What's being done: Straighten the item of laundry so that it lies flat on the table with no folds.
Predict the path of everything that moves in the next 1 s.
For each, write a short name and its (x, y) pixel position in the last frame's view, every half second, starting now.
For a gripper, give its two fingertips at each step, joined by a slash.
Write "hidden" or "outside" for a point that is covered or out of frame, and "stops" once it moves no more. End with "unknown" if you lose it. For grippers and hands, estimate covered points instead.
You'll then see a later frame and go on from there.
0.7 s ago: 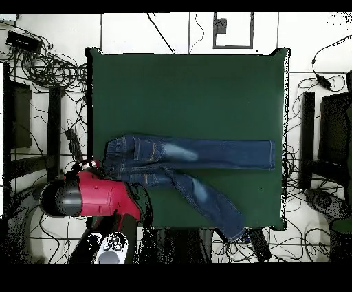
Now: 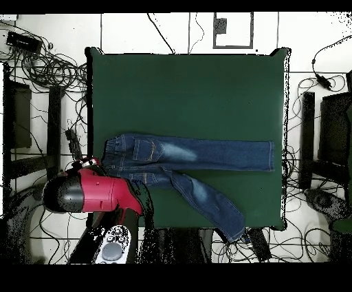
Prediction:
blue jeans: (184, 171) (171, 172) (151, 172)
robot gripper: (103, 169)/(102, 166) (88, 171)/(87, 169) (64, 174)/(63, 171)

